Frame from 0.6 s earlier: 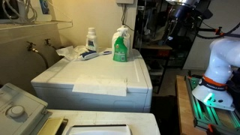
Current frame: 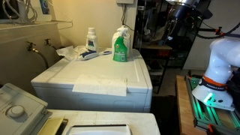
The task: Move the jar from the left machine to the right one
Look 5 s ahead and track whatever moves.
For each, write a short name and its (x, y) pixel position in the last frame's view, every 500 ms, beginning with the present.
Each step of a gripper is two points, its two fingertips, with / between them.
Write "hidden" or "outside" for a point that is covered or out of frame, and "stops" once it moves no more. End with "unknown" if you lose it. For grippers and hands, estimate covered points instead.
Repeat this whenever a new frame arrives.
gripper: (161, 41)/(165, 45) (134, 37)/(139, 42) (104, 35)/(118, 43) (97, 47)/(114, 58) (92, 107)/outside (92, 129)/outside (82, 119)/outside (81, 133)/outside outside outside (70, 131)/outside

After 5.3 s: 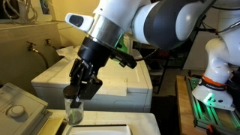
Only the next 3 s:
glass jar with dark lid: (74, 105) (82, 85) (95, 70) (104, 66) (104, 63) (103, 63) (103, 65)
gripper: (69, 95)/(73, 107) (76, 78)/(78, 87) (97, 63)/(96, 68) (103, 61)/(100, 65) (104, 54)/(101, 57) (104, 59)/(100, 63) (105, 53)/(98, 58)

